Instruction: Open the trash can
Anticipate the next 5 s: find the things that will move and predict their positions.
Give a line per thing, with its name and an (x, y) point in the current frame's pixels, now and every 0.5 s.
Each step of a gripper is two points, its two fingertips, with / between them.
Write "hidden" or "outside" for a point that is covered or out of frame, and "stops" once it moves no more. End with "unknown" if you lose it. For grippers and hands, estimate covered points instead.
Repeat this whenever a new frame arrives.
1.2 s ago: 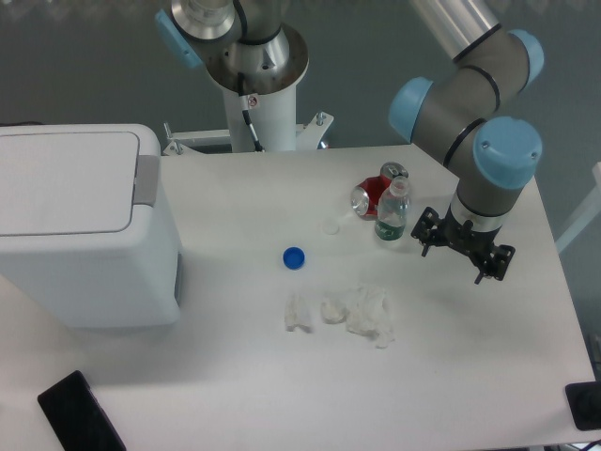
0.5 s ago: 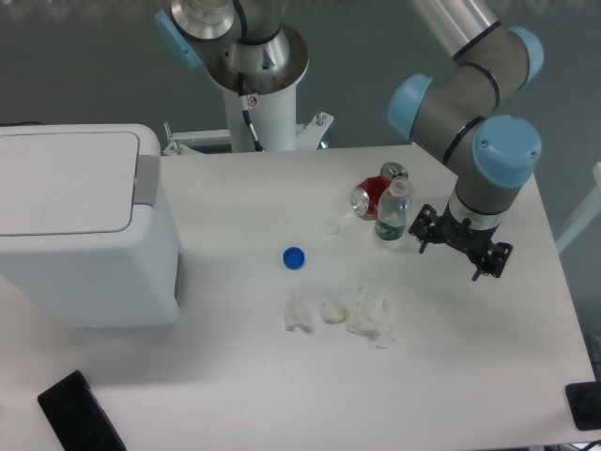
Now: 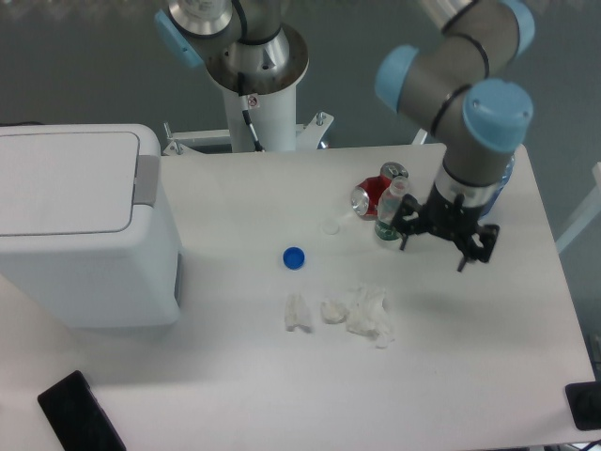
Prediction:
gripper: (459, 274)/(406, 255) (404, 230)/(352, 214) (320, 209)/(287, 199) (270, 200)/(253, 194) (201, 196)/(193, 193) (161, 182)/(152, 179) (155, 181)/(146, 178) (153, 182)/(144, 178) (167, 182)/(139, 171) (263, 180)/(199, 163) (360, 211)/(300, 202)

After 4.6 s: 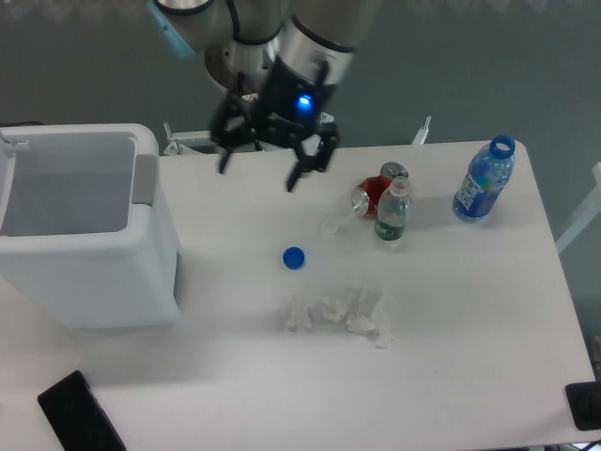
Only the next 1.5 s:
gripper: (286, 182)/(224, 165) (381, 217)/(322, 208) (436, 235)/(379, 224) (443, 261)/(393, 237)

